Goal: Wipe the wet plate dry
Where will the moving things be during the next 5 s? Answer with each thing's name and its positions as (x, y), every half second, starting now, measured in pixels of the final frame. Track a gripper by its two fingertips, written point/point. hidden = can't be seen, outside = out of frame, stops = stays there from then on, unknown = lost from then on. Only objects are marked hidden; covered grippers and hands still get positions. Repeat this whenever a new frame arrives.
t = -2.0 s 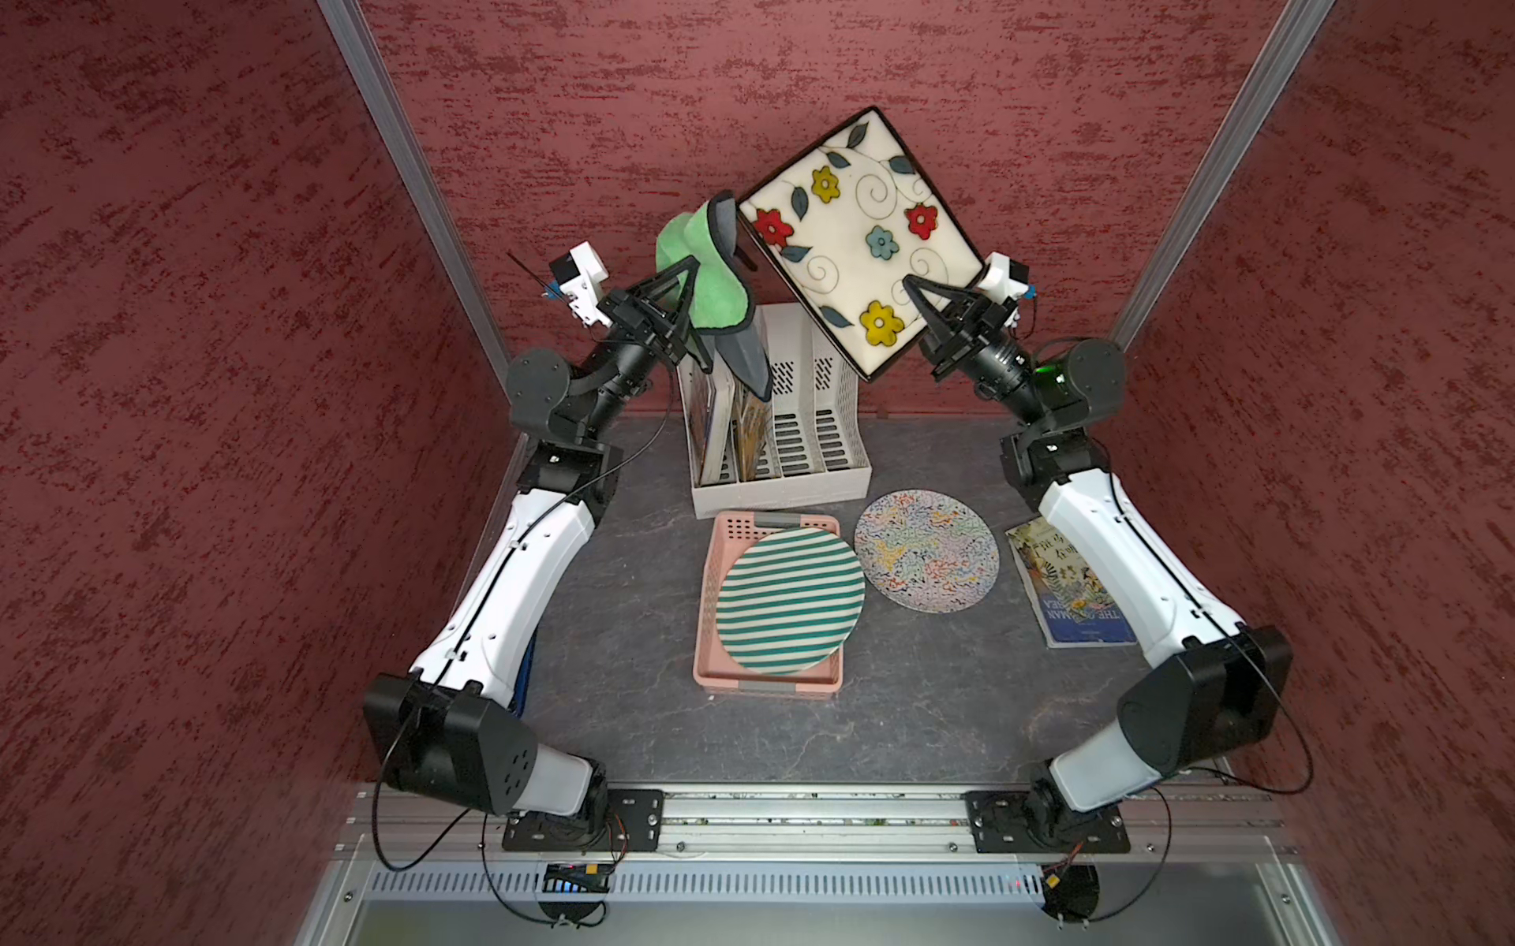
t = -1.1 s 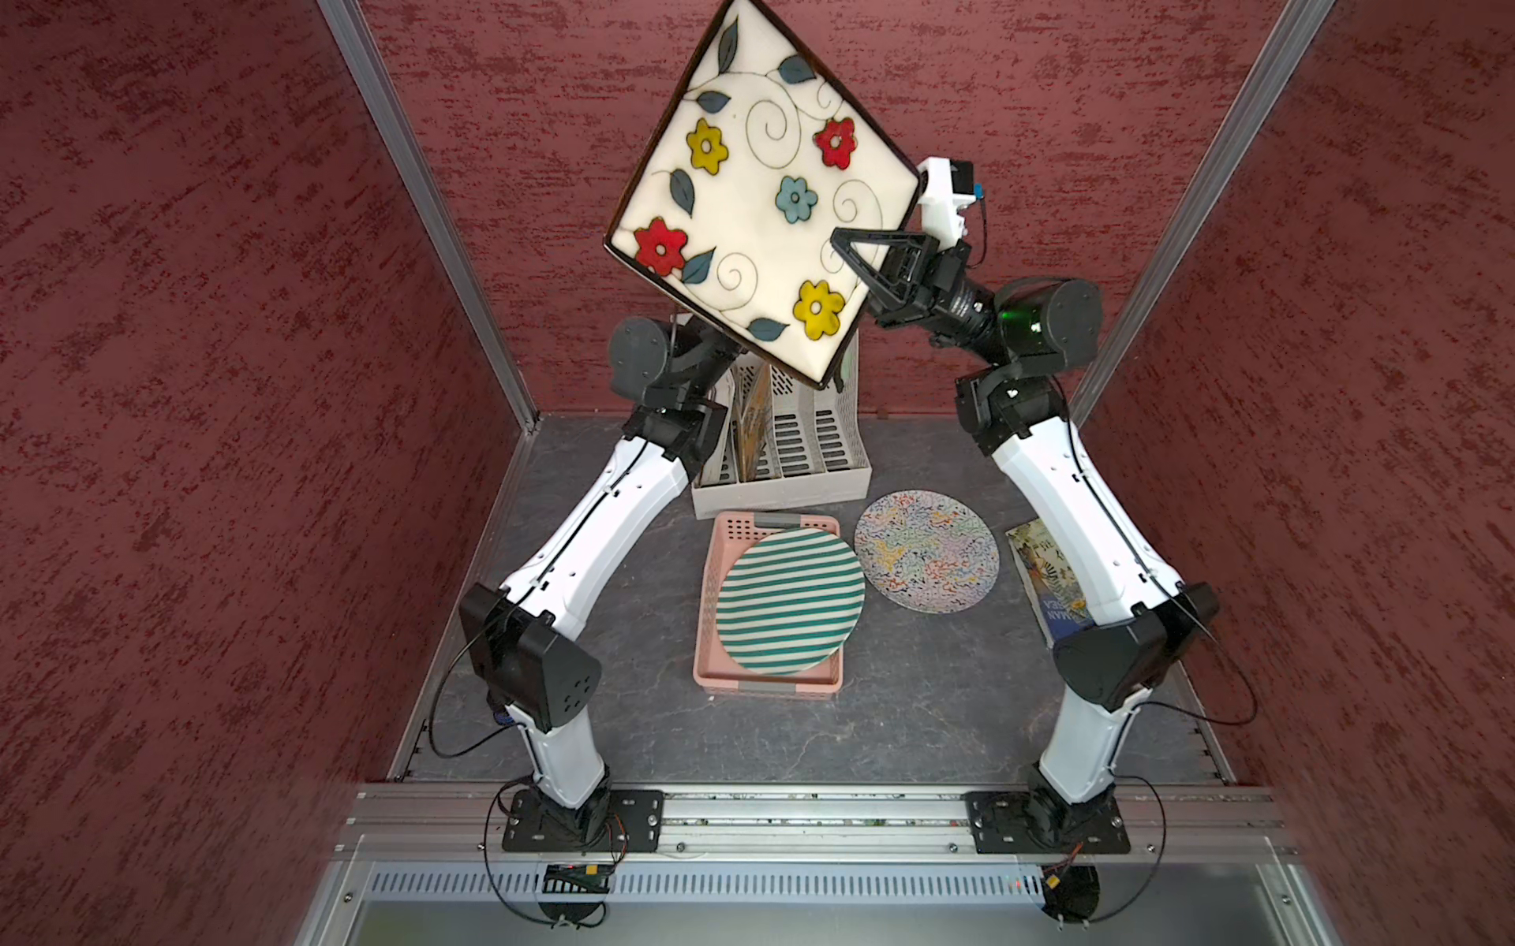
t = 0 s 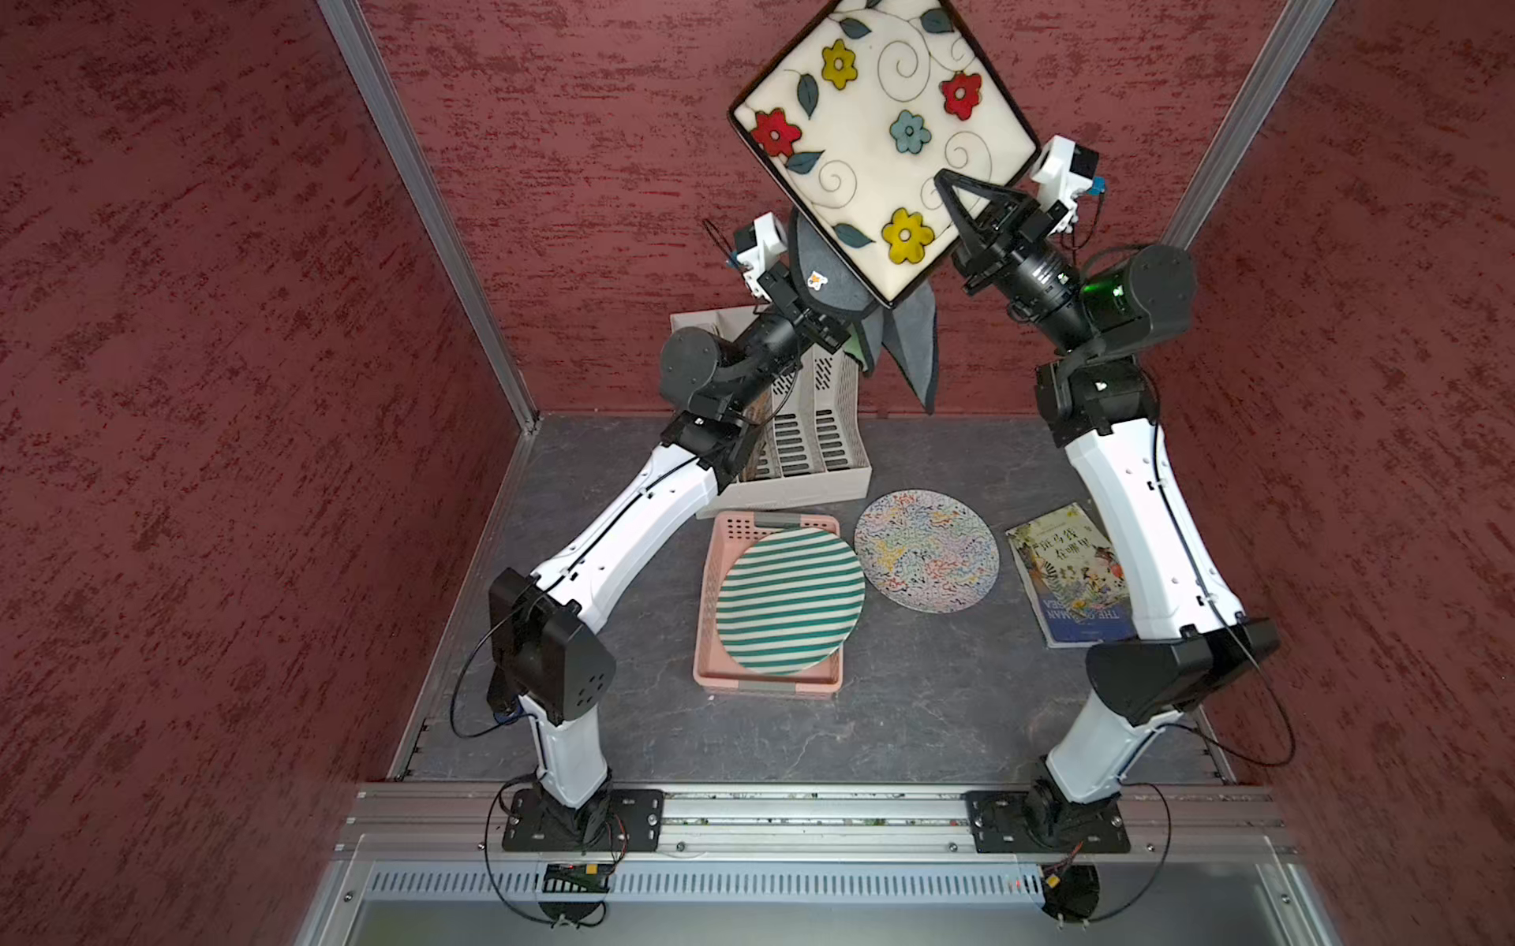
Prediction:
square floral plate: (885, 125) (894, 274) (871, 305) (858, 308) (842, 319) (804, 379) (962, 258) (976, 377) (969, 511) (952, 550) (942, 563)
green and grey cloth: (864, 307) (820, 324) (836, 375) (833, 391) (817, 382) (780, 362) (757, 356) (755, 340) (751, 387) (743, 408) (731, 443)
robot's left gripper: (878, 244)/(877, 242) (831, 310)/(832, 308) (849, 378)/(852, 378) (758, 339)/(761, 339) (822, 371)/(825, 371) (810, 334)/(812, 334) (736, 332)/(737, 331) (741, 306)/(741, 304) (729, 360)/(731, 359) (726, 380)/(727, 378) (712, 426)/(713, 425)
robot's right gripper: (947, 174)/(942, 181) (936, 298)/(936, 305) (899, 329)/(900, 336) (850, 398)/(853, 402) (884, 334)/(885, 339) (840, 375)/(841, 381) (984, 290)/(980, 297) (987, 396)/(987, 403) (993, 540)/(996, 547) (974, 562)/(978, 569) (968, 567)/(994, 596)

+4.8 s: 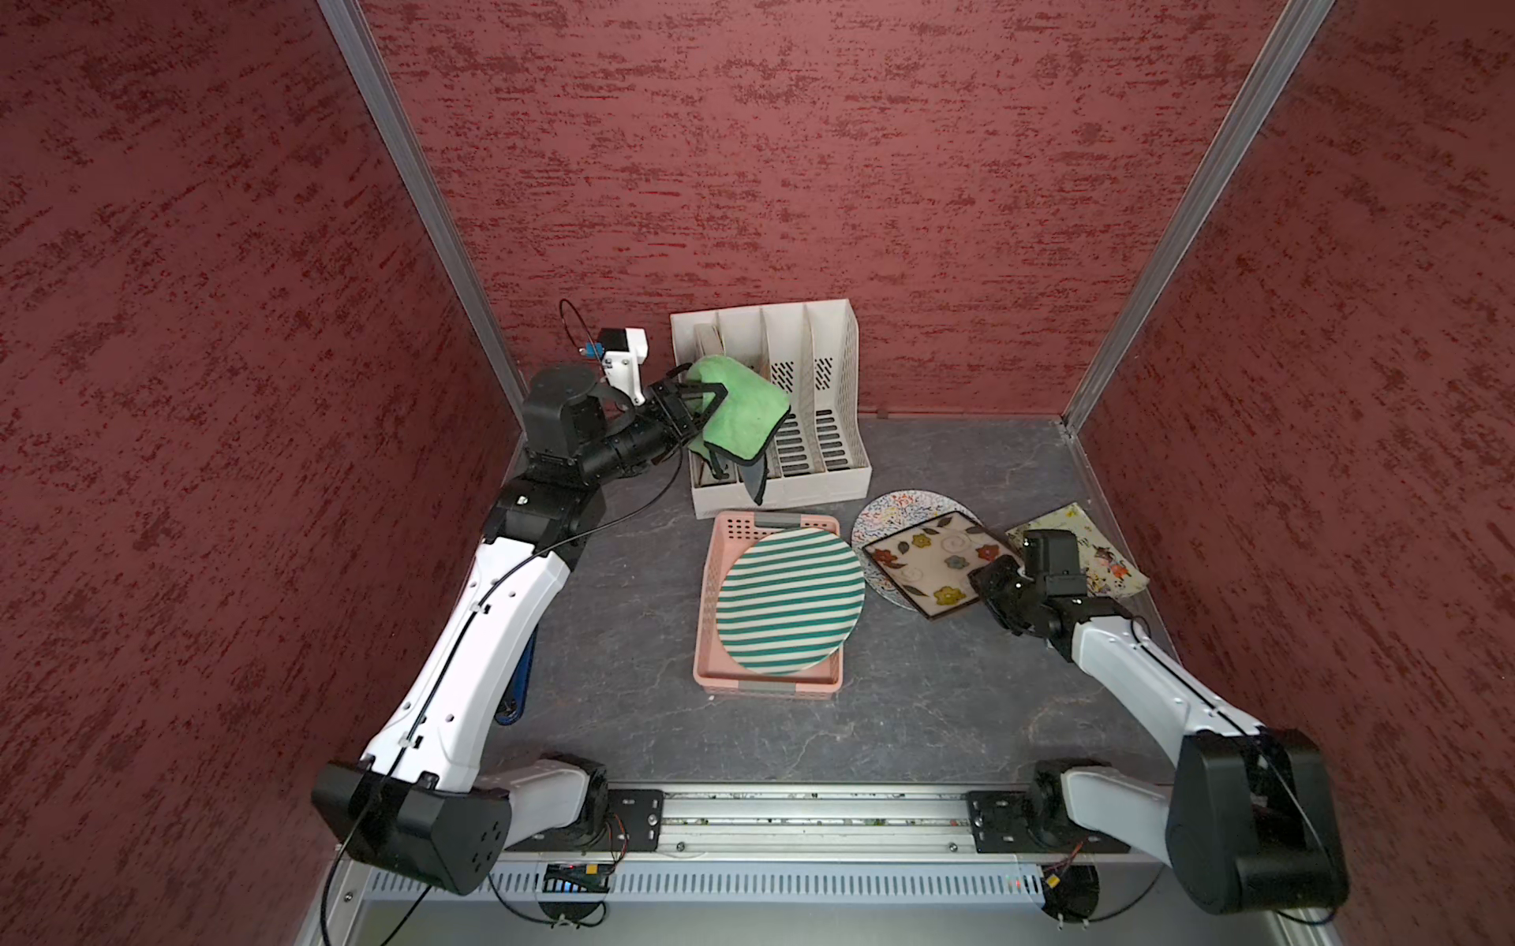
round green striped plate: (788, 598) (787, 598) (785, 598) (784, 598) (774, 542) (757, 434) (760, 397) (793, 322) (748, 355) (869, 166) (791, 177)
green and grey cloth: (739, 416) (722, 474) (705, 531) (689, 589) (713, 501) (784, 463) (724, 421) (791, 407) (753, 345) (713, 296) (721, 210)
robot's left gripper: (722, 392)/(723, 391) (696, 482)/(698, 481) (678, 581)/(681, 579) (679, 578)/(681, 576) (704, 486)/(706, 485) (810, 456)/(812, 455) (696, 399)/(699, 398) (811, 390)/(813, 390) (761, 325)/(763, 325) (677, 271)/(678, 269) (694, 136)/(693, 133)
robot's right gripper: (968, 575)/(982, 594) (974, 495)/(1007, 525) (838, 572)/(866, 583) (838, 580)/(840, 580) (833, 529)/(834, 529) (820, 438)/(821, 440) (815, 426)/(816, 427) (844, 360)/(845, 361) (827, 362)/(828, 363) (956, 231)/(955, 233) (888, 259)/(886, 261)

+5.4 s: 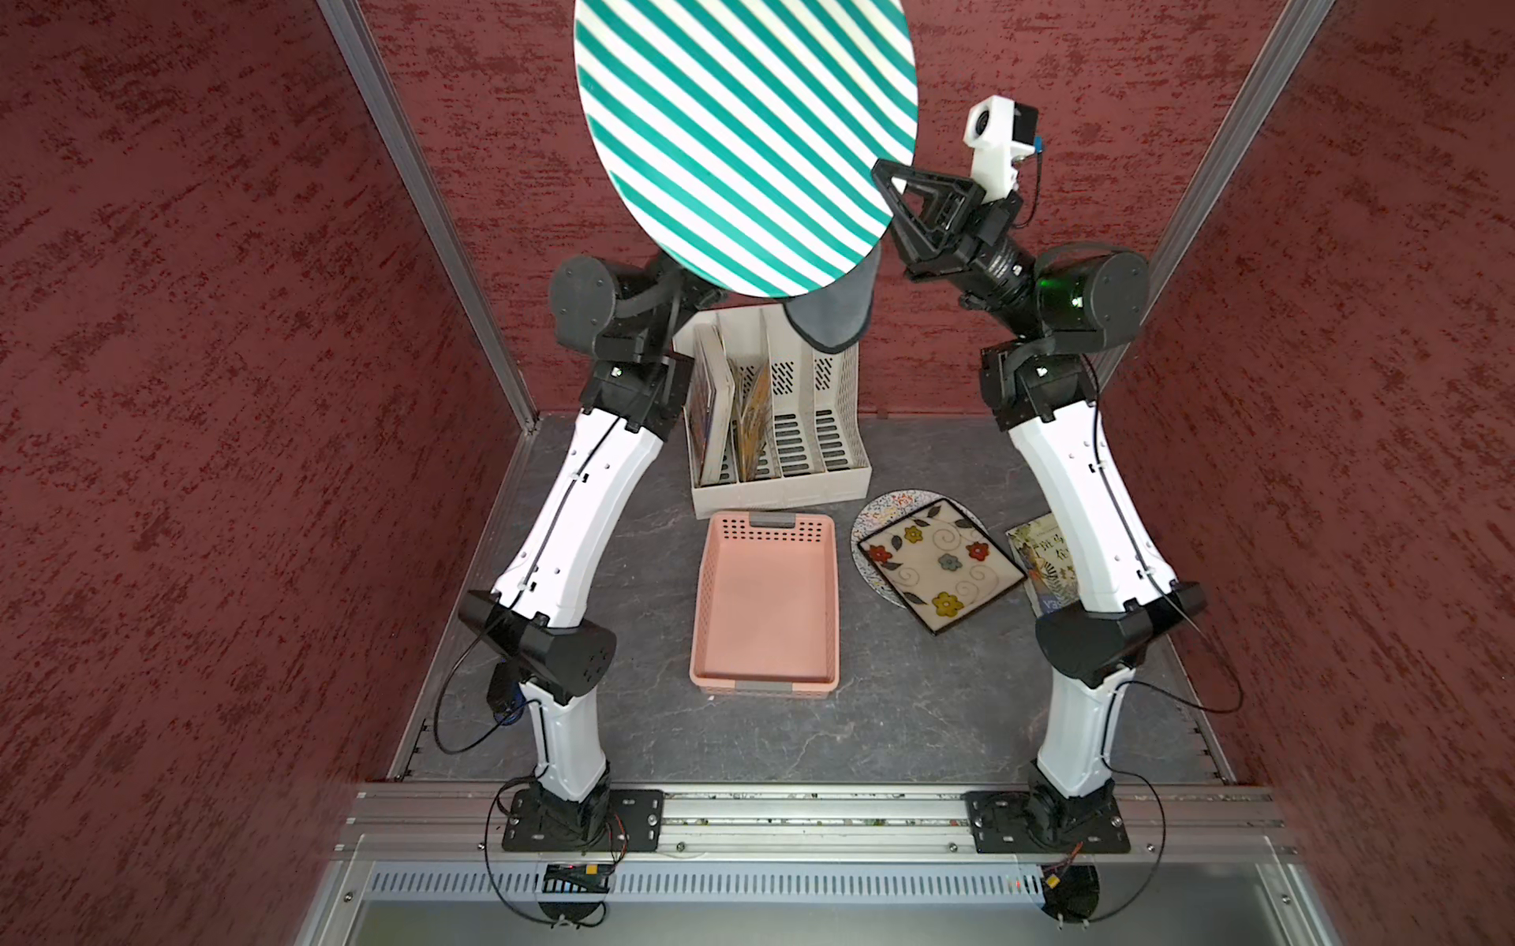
round green striped plate: (746, 102) (821, 128) (829, 184) (819, 232) (795, 261) (760, 303) (748, 265) (817, 194) (757, 234) (761, 214) (776, 170)
green and grey cloth: (781, 218) (717, 166) (753, 259) (800, 339) (823, 343) (798, 333) (720, 331) (682, 298) (703, 251) (744, 270) (814, 284)
robot's left gripper: (815, 144)/(813, 142) (721, 123)/(719, 120) (804, 224)/(803, 222) (808, 290)/(811, 289) (776, 310)/(780, 309) (824, 319)/(827, 319) (720, 304)/(722, 303) (664, 266)/(663, 263) (730, 184)/(727, 181) (783, 230)/(780, 227) (826, 229)/(824, 226)
robot's right gripper: (884, 165)/(881, 166) (913, 207)/(911, 209) (924, 163)/(922, 165) (897, 277)/(897, 279) (867, 308)/(868, 309) (842, 324)/(843, 325) (840, 286)/(840, 288) (916, 249)/(914, 252) (866, 279)/(864, 281) (940, 233)/(939, 235) (885, 233)/(884, 235)

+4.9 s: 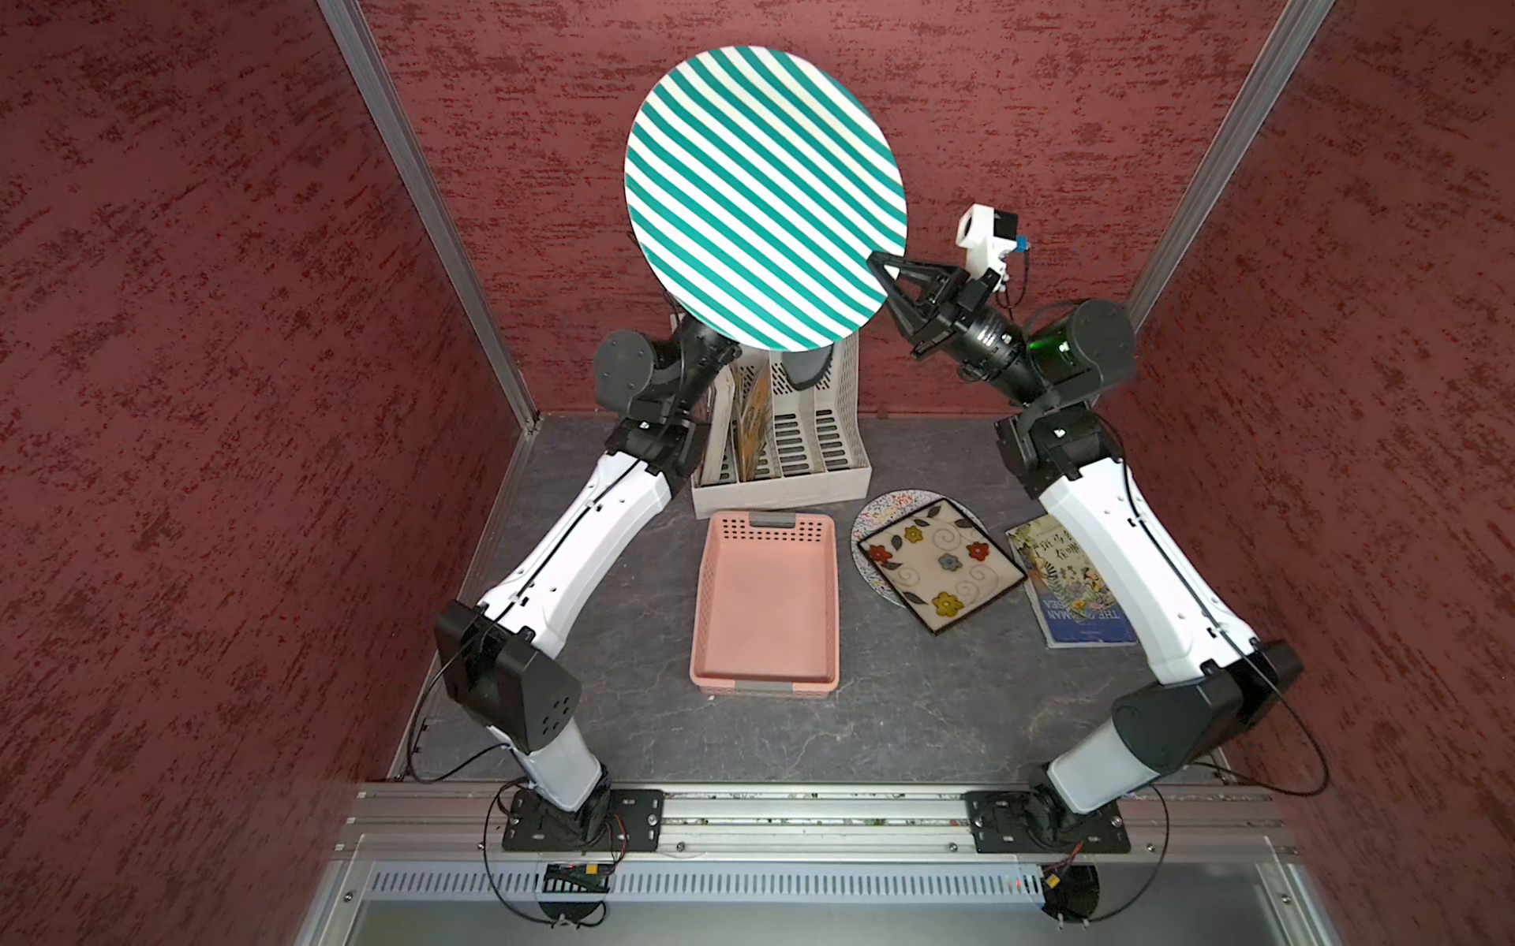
round green striped plate: (765, 199) (848, 210) (864, 260) (806, 296) (775, 317) (756, 327) (776, 309) (830, 273) (842, 251) (851, 226) (837, 205)
green and grey cloth: (776, 286) (756, 282) (766, 357) (803, 368) (762, 356) (761, 343) (773, 341) (752, 346) (733, 294) (720, 241) (714, 198)
robot's left gripper: (794, 214)/(792, 212) (764, 245)/(763, 243) (792, 322)/(795, 321) (818, 317)/(821, 316) (789, 345)/(793, 344) (769, 284)/(772, 283) (734, 332)/(737, 331) (778, 303)/(780, 302) (714, 257)/(714, 255) (700, 194)/(699, 192) (681, 176)/(679, 174)
robot's right gripper: (875, 258)/(873, 260) (949, 261)/(947, 264) (944, 289)/(944, 291) (866, 337)/(867, 339) (859, 325)/(859, 327) (797, 395)/(798, 396) (854, 319)/(855, 321) (836, 348)/(837, 349) (930, 284)/(929, 286) (918, 290)/(916, 292) (941, 249)/(939, 251)

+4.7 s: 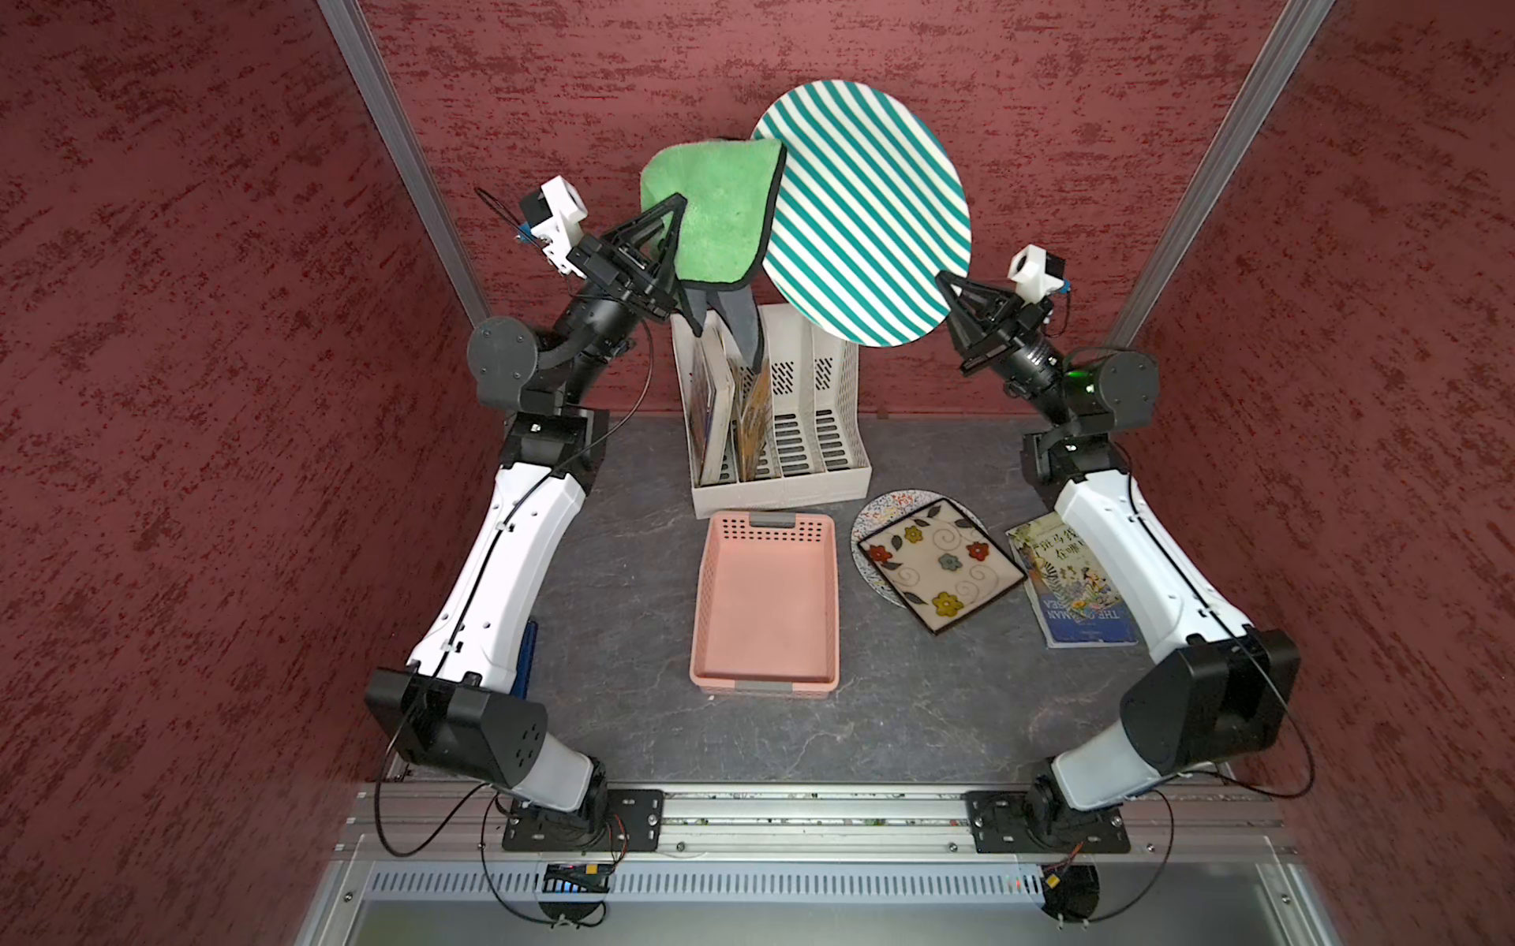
round green striped plate: (862, 213) (820, 199) (833, 130) (794, 197) (888, 207) (970, 366) (957, 497) (940, 540) (932, 558) stops
green and grey cloth: (715, 229) (713, 176) (822, 217) (772, 231) (792, 284) (665, 335) (638, 462) (638, 505) (637, 507) (642, 517) (665, 553)
robot's left gripper: (685, 204)/(684, 202) (696, 143)/(693, 141) (849, 170)/(846, 167) (772, 144)/(770, 142) (858, 218)/(856, 215) (642, 301)/(642, 299) (631, 471)/(633, 469) (627, 494)/(630, 493) (627, 491)/(629, 489) (627, 491)/(629, 489) (640, 542)/(688, 512)
robot's right gripper: (942, 274)/(940, 277) (904, 269)/(902, 271) (914, 214)/(912, 216) (917, 259)/(915, 260) (974, 211)/(972, 213) (1028, 421)/(1028, 424) (998, 531)/(999, 534) (984, 566)/(985, 568) (977, 597)/(982, 606) (984, 572)/(1010, 607) (989, 493)/(1030, 532)

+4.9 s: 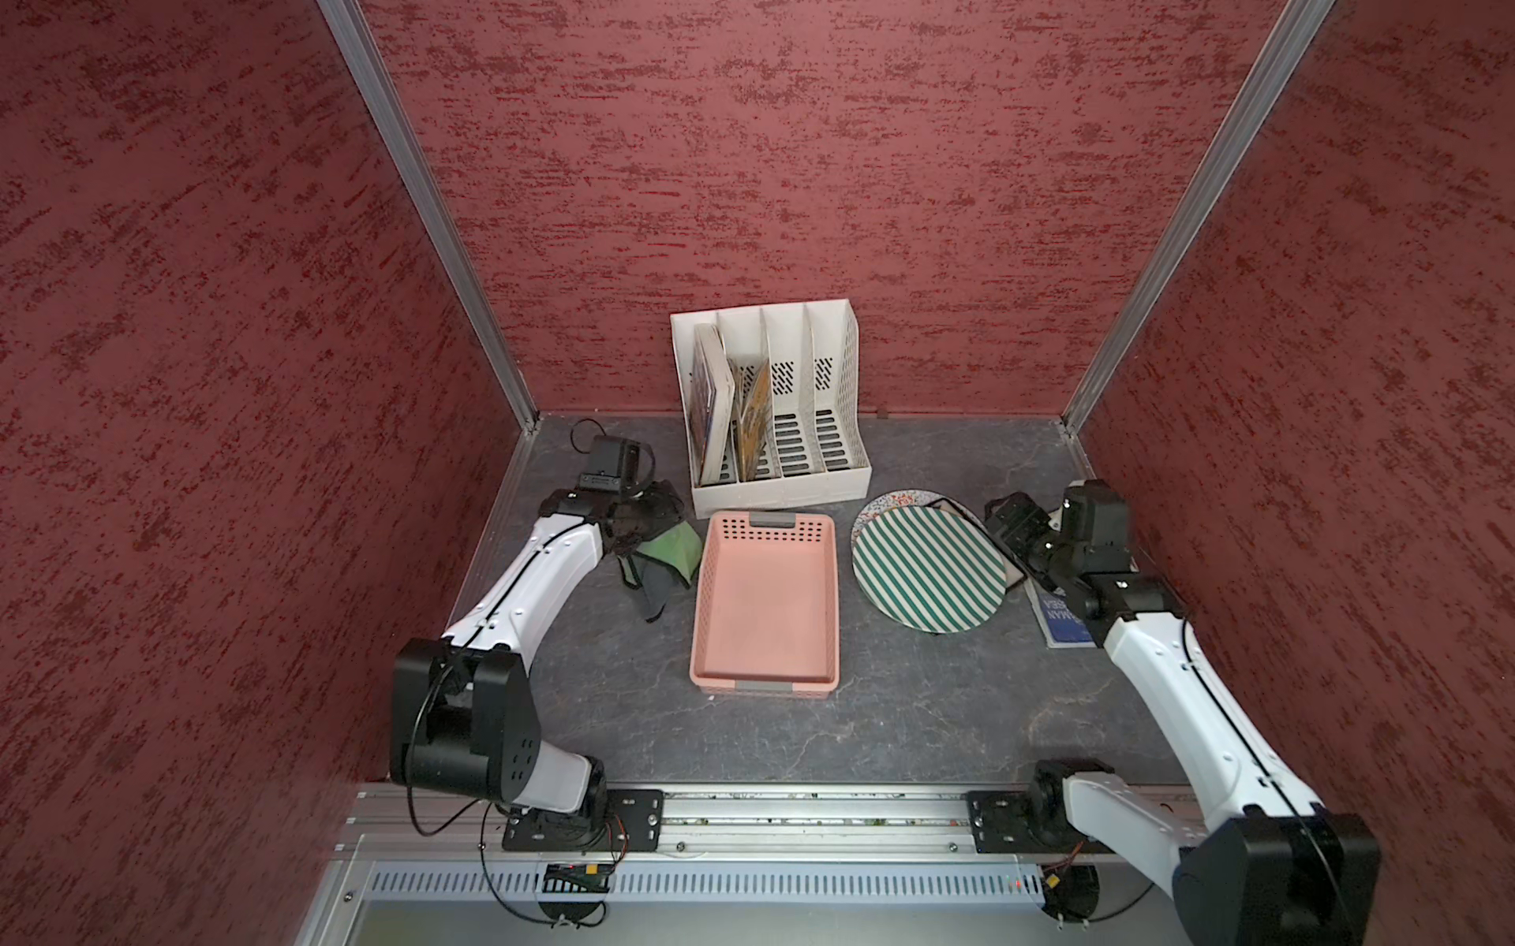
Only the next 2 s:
robot's left gripper: (645, 530)/(681, 507) (580, 502)/(640, 482) (575, 539)/(632, 526) (594, 529)/(648, 525) (594, 528)/(649, 525)
robot's right gripper: (988, 507)/(1025, 547) (998, 498)/(1050, 527) (974, 530)/(1031, 539) stops

